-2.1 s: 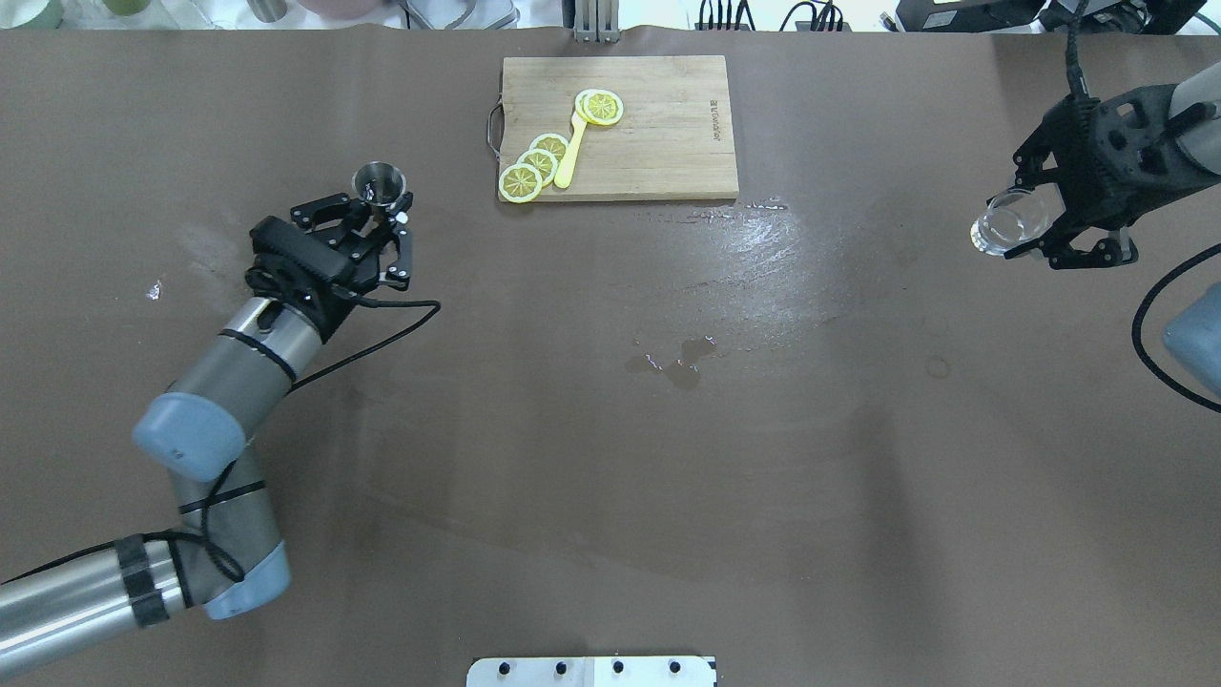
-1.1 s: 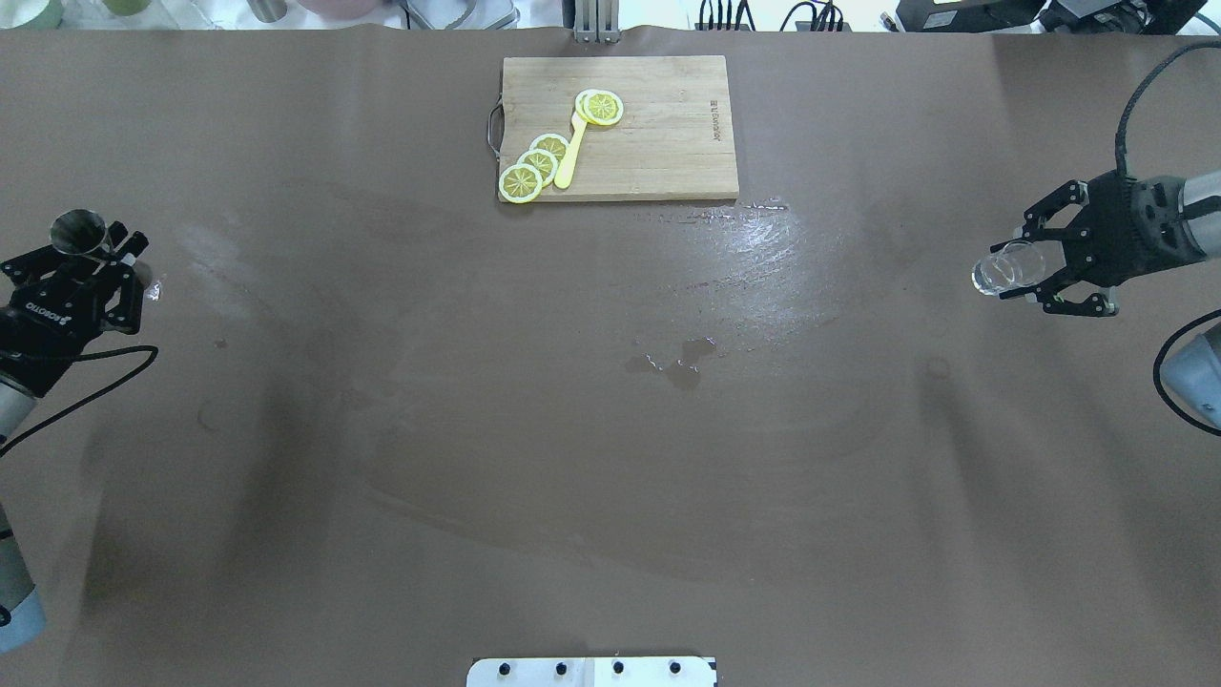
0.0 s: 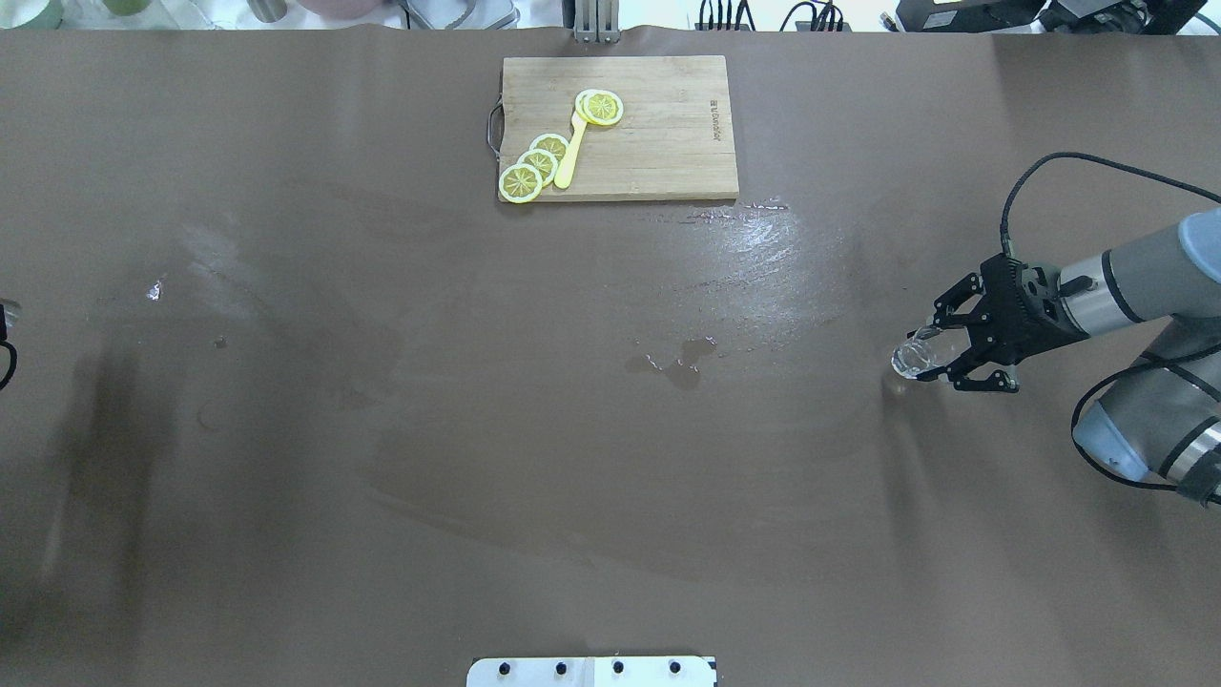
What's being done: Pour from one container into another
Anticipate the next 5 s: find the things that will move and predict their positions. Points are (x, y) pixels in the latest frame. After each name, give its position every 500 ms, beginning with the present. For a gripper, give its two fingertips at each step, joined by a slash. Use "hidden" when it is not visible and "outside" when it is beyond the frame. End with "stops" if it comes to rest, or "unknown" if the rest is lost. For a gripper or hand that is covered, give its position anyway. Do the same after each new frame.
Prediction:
steel jigger: hidden hidden hidden hidden hidden hidden (59, 265) (62, 267) (66, 269) (81, 275) (88, 279)
small clear glass: (921, 355) (913, 374) stops
robot's left gripper: outside outside outside/(7, 283) outside/(11, 288) (19, 271)/(35, 266) (41, 256)/(57, 251) (57, 249)/(73, 244) (64, 247)/(80, 242) (69, 251)/(85, 246) (75, 254)/(93, 248) (55, 273)/(125, 249)
robot's right gripper: (919, 374)/(911, 339) (912, 394)/(904, 359) (905, 404)/(896, 369) (920, 405)/(907, 343) (923, 403)/(910, 340) (950, 387)/(934, 324) (1007, 326)/(999, 263) (1084, 248)/(1098, 195) (1142, 207)/(1180, 167) (1212, 193)/outside outside

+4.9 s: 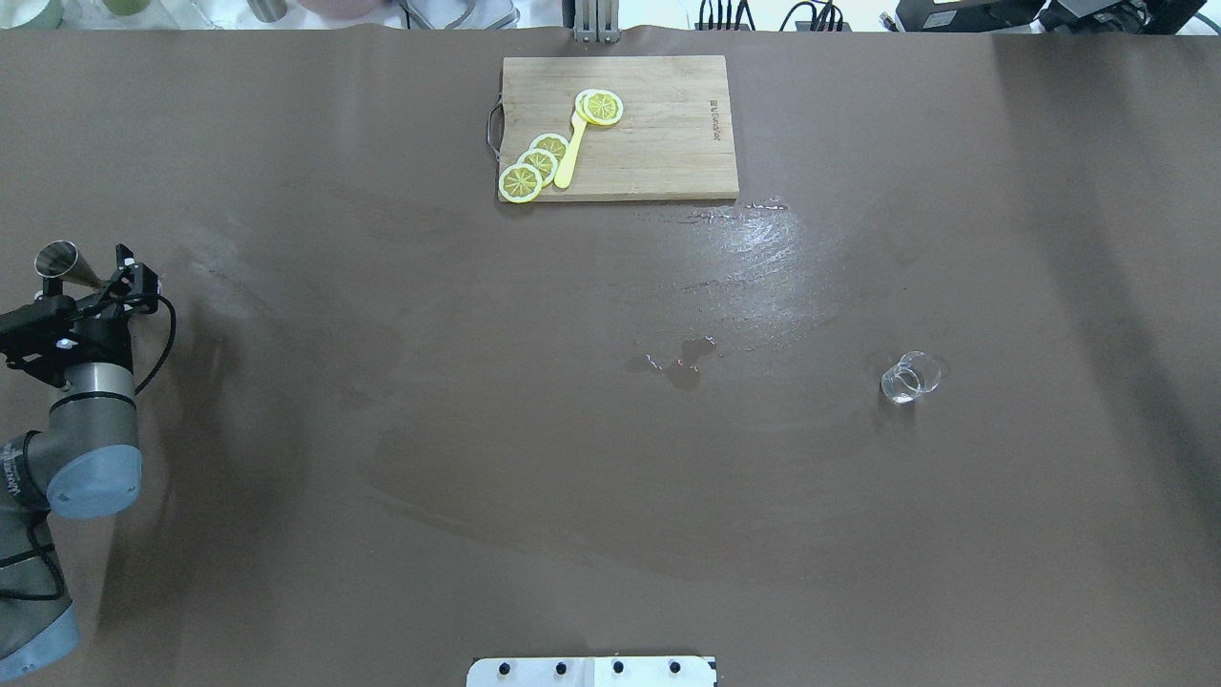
robot's left gripper: (60, 269)/(120, 248) (34, 294)/(110, 275) (40, 316)/(121, 302) (100, 322)/(187, 316) (222, 247)/(306, 260) (165, 134)/(243, 155) outside/(17, 115) outside outside outside outside

